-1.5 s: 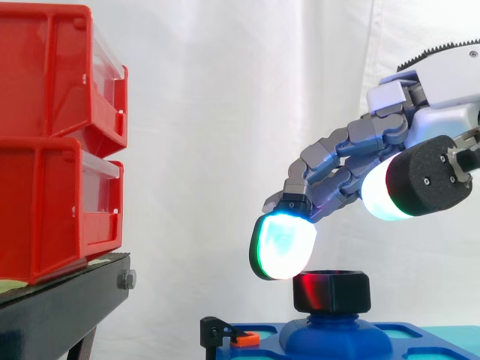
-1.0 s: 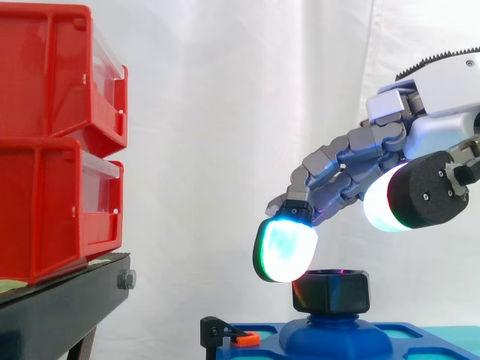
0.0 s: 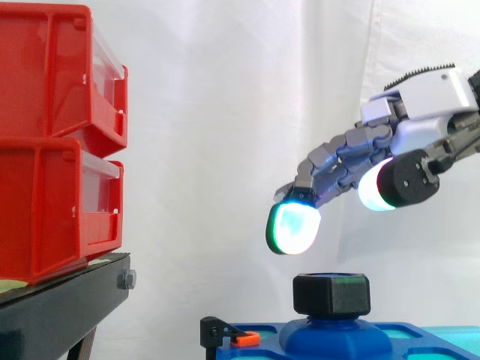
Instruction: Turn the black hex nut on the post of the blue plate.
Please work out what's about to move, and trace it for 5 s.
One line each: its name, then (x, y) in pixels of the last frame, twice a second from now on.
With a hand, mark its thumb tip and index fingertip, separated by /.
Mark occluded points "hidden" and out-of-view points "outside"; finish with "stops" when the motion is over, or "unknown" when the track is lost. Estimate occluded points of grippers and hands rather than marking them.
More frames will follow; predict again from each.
robot hand: (362, 197)/(289, 251) (350, 197)/(267, 257) (338, 197)/(245, 263) (359, 220)/(259, 288) (365, 230)/(271, 296) (358, 212)/(269, 274) (351, 193)/(267, 252) (341, 173)/(256, 233) (331, 200)/(236, 264) (347, 225)/(248, 290) (356, 236)/(260, 300)

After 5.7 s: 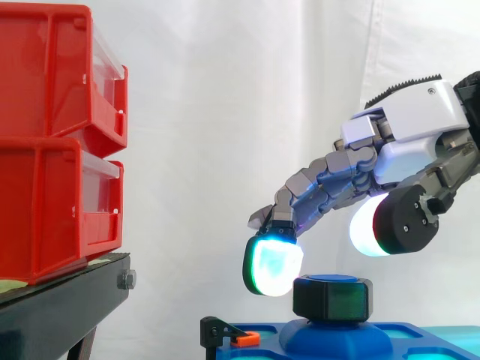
robot hand: (354, 238)/(270, 293) (348, 229)/(262, 291) (341, 220)/(254, 288) (335, 211)/(246, 285) (356, 243)/(265, 316) (364, 255)/(275, 323) (360, 248)/(270, 310) (352, 218)/(270, 282) (344, 202)/(268, 273) (333, 199)/(263, 298) (322, 187)/(270, 316)

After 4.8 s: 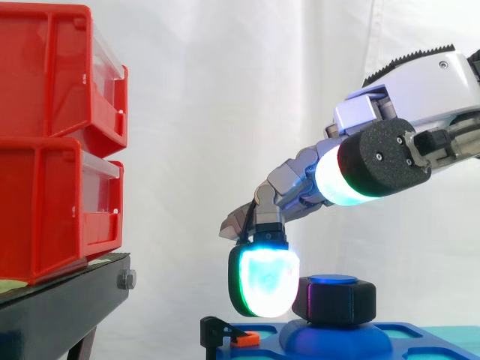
robot hand: (319, 186)/(265, 314) (322, 190)/(273, 314) (323, 194)/(273, 307) (329, 198)/(276, 301) (332, 200)/(281, 297) (321, 192)/(267, 300) (311, 185)/(253, 303) (319, 202)/(259, 319) (323, 210)/(265, 316) (321, 196)/(265, 300) (320, 182)/(264, 285)

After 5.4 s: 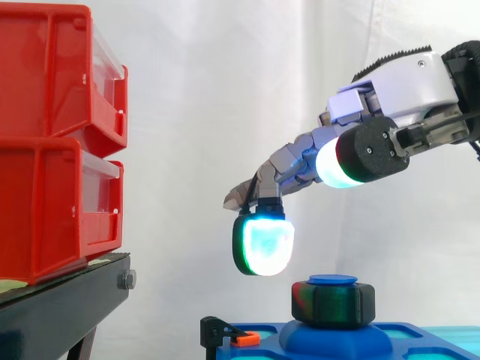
robot hand: (319, 171)/(263, 273) (320, 182)/(253, 272) (322, 210)/(251, 297) (329, 228)/(259, 311) (331, 230)/(265, 310) (333, 231)/(269, 307) (347, 247)/(268, 301) (367, 272)/(262, 292) (372, 302)/(256, 304) (371, 323)/(258, 317) (371, 327)/(264, 322)

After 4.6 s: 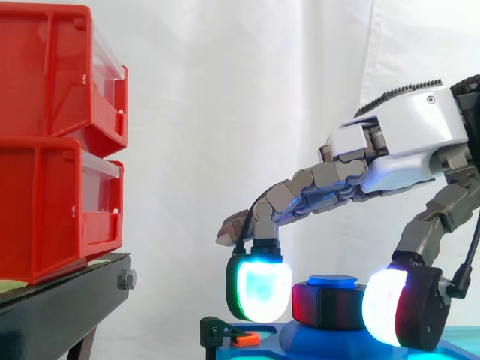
robot hand: (371, 326)/(259, 319) (371, 328)/(265, 322) (368, 328)/(266, 323) (366, 329)/(267, 324) (366, 329)/(267, 324) (366, 299)/(256, 304) (355, 190)/(251, 236) (435, 110)/(336, 170) (478, 15)/(390, 76) outside outside

